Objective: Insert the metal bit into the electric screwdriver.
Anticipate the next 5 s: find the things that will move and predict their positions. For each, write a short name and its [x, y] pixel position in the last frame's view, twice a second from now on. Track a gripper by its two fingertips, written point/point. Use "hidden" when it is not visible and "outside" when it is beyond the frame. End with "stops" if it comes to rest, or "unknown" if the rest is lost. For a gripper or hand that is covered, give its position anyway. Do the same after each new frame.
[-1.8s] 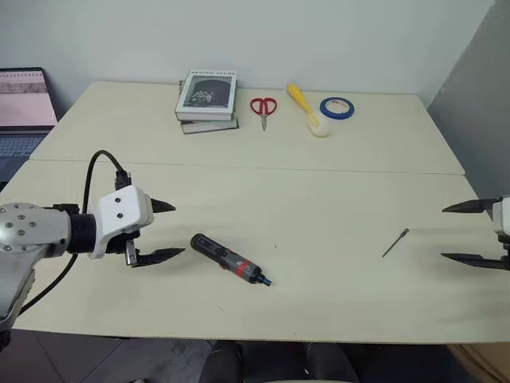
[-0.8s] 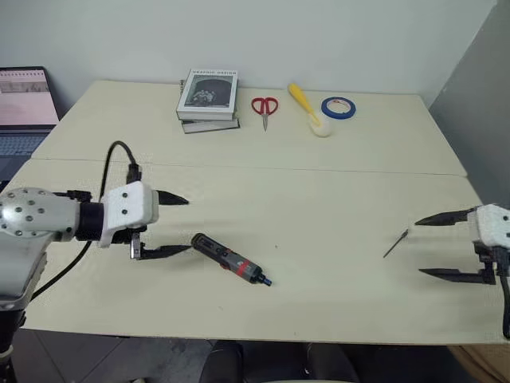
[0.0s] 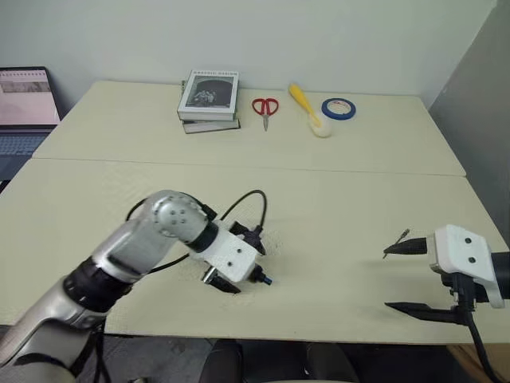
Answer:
black and red electric screwdriver: [230, 259] [230, 259] [230, 259] [230, 259] [230, 259] [230, 259] [236, 257] [264, 227] [294, 198] [281, 190] [269, 193]
left gripper: [265, 255]/[241, 291] [266, 255]/[243, 292] [268, 255]/[246, 292] [270, 255]/[249, 291] [271, 255]/[250, 290] [271, 255]/[250, 290] [265, 265]/[257, 281] [290, 220]/[290, 238] [316, 173]/[324, 191] [289, 164]/[302, 174] [270, 166]/[286, 176]
right gripper: [382, 251]/[384, 303] [372, 245]/[377, 302] [364, 240]/[371, 302] [371, 241]/[379, 307] [380, 245]/[386, 310] [386, 248]/[394, 314] [386, 247]/[393, 313] [387, 246]/[393, 311] [386, 235]/[390, 299] [378, 191]/[367, 246] [369, 186]/[359, 239]

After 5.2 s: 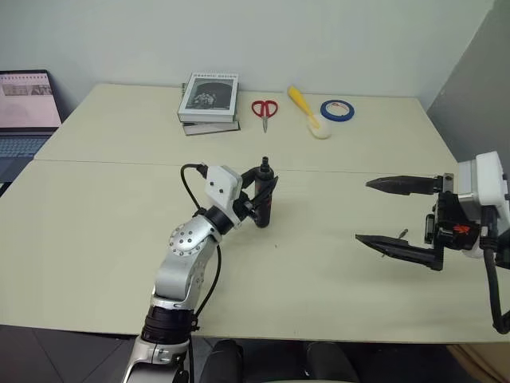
black and red electric screwdriver: [264, 194] [260, 194] [267, 194] [287, 195] [288, 195] [288, 195] [287, 195] [286, 193] [282, 186] [278, 183] [279, 180]
thin metal bit: [397, 243] [397, 243] [397, 243] [397, 243] [397, 243] [397, 243] [397, 243] [395, 237] [382, 208] [360, 154] [336, 120]
left gripper: [261, 168]/[278, 176] [256, 169]/[273, 178] [264, 169]/[281, 179] [287, 170]/[304, 182] [289, 170]/[306, 182] [288, 169]/[305, 181] [288, 168]/[304, 180] [287, 166]/[304, 178] [283, 160]/[300, 171] [277, 156]/[295, 166] [277, 154]/[296, 163]
right gripper: [365, 184]/[355, 235] [367, 180]/[357, 230] [381, 187]/[373, 235] [410, 211]/[409, 254] [407, 221]/[415, 255] [402, 229]/[410, 251] [397, 236]/[405, 248] [397, 234]/[399, 237] [382, 208]/[383, 210] [356, 161]/[355, 164] [333, 129]/[330, 131]

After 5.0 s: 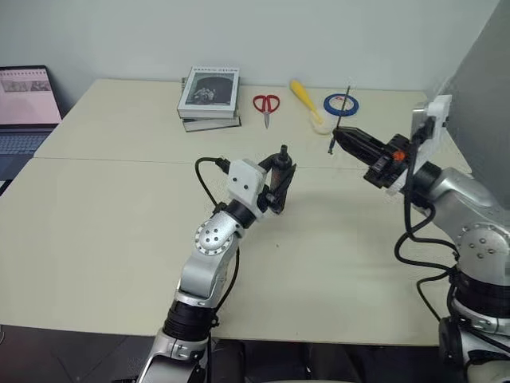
black and red electric screwdriver: [280, 180] [272, 179] [271, 180] [270, 179] stops
thin metal bit: [339, 120] [294, 106] [279, 103] [270, 107] [273, 109] [272, 115] [273, 118] stops
left gripper: [278, 154]/[296, 164] [269, 154]/[287, 161] [268, 155]/[286, 162] [267, 155]/[285, 162] [265, 154]/[284, 161] stops
right gripper: [335, 130]/[333, 132] [292, 115]/[289, 118] [278, 112]/[276, 114] [270, 116]/[268, 118] [272, 117]/[270, 120] [271, 122]/[268, 124] [273, 124]/[270, 126] stops

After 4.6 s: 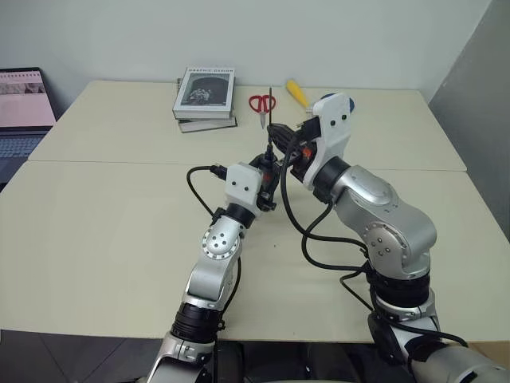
black and red electric screwdriver: [267, 179] [267, 179] [266, 179] [266, 179] [266, 178] [262, 175] [250, 178] [239, 189] [246, 201] stops
thin metal bit: [270, 119] [270, 120] [270, 121] [271, 121] [272, 122] [270, 119] [277, 140] [290, 178] [300, 208] stops
left gripper: [264, 154]/[281, 161] [263, 154]/[281, 161] [263, 153]/[280, 160] [263, 153]/[280, 160] [263, 153]/[281, 160] [260, 150]/[278, 157] [258, 159]/[270, 170] [259, 178]/[263, 194] [266, 196]/[268, 214] [253, 193]/[257, 223] [198, 196]/[204, 230]
right gripper: [270, 125]/[267, 128] [270, 126]/[267, 128] [270, 127]/[266, 129] [275, 124]/[263, 132] [283, 112]/[259, 126] [302, 103]/[273, 125] [338, 130]/[312, 164] [367, 175]/[350, 219] [356, 201]/[345, 244] [361, 201]/[351, 245] [371, 196]/[362, 241]

